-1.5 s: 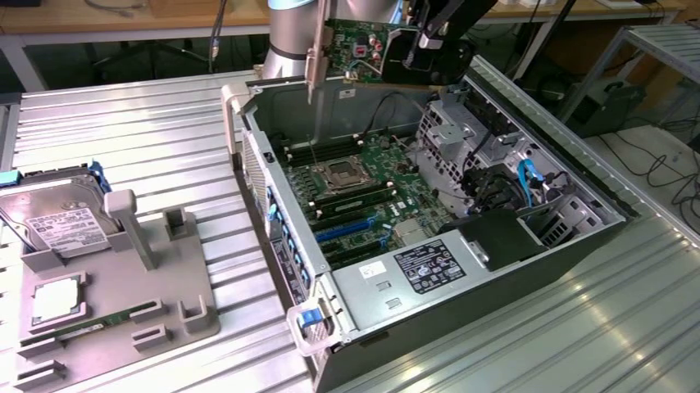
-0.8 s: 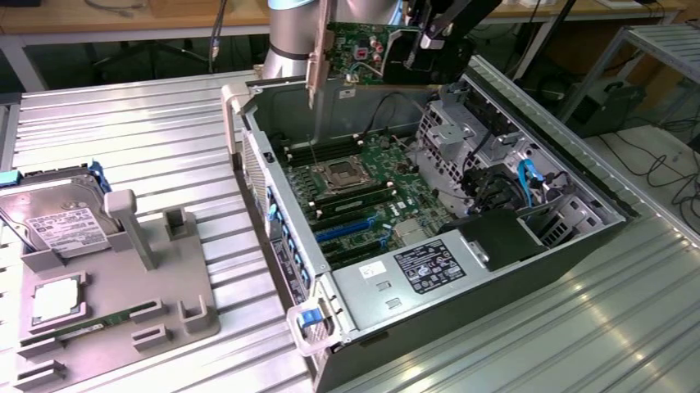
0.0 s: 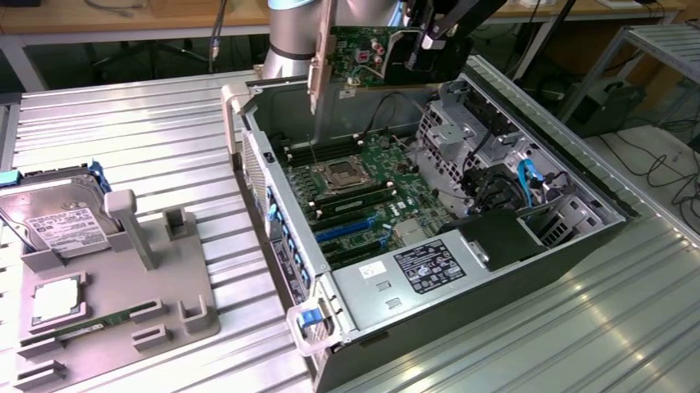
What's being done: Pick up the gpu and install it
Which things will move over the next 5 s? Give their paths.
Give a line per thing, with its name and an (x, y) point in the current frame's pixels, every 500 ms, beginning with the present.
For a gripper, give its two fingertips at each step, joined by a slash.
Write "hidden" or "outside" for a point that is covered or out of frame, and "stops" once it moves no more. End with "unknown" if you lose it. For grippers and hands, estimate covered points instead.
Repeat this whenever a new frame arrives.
graphics card with black fan: (392, 57) (392, 58) (392, 65) (392, 77) (392, 83) (390, 87) (389, 91) stops
gripper: (409, 57)/(417, 67) (408, 58)/(417, 67) (410, 67)/(420, 77) (409, 74)/(419, 83) (408, 78)/(418, 87) (405, 86)/(415, 95) stops

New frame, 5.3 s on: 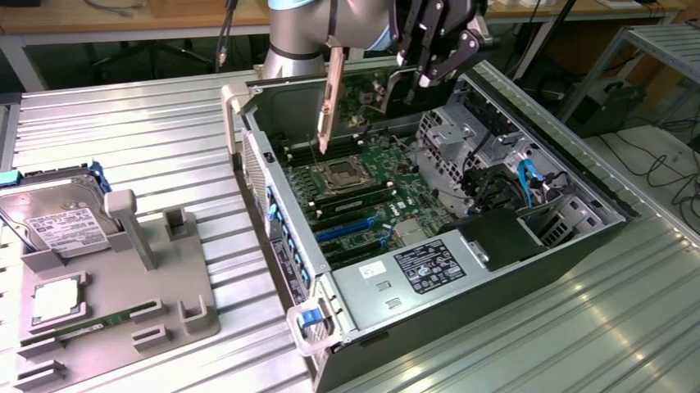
graphics card with black fan: (388, 95) (387, 96) (387, 97) (387, 98) (386, 100) (386, 101) (386, 102) (385, 103) (385, 105) stops

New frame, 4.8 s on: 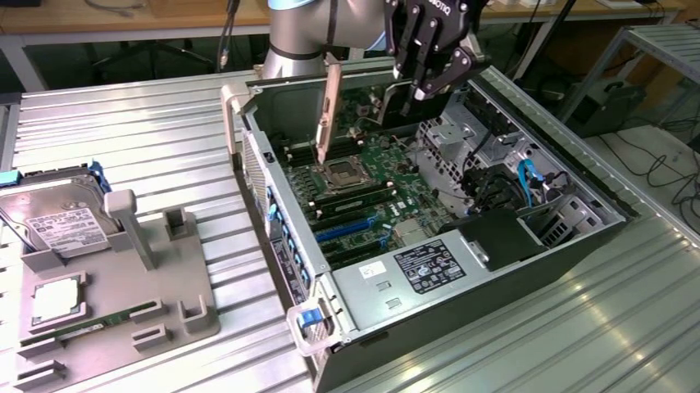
graphics card with black fan: (384, 108) (384, 109) (383, 110) (383, 112) (382, 113) (382, 115) (381, 117) (380, 119) (380, 121) stops
gripper: (400, 103)/(409, 112) (400, 104)/(409, 113) (399, 105)/(408, 114) (399, 106)/(408, 116) (398, 107)/(407, 117) (398, 110)/(407, 119) (397, 112)/(406, 121) (396, 114)/(405, 124) stops

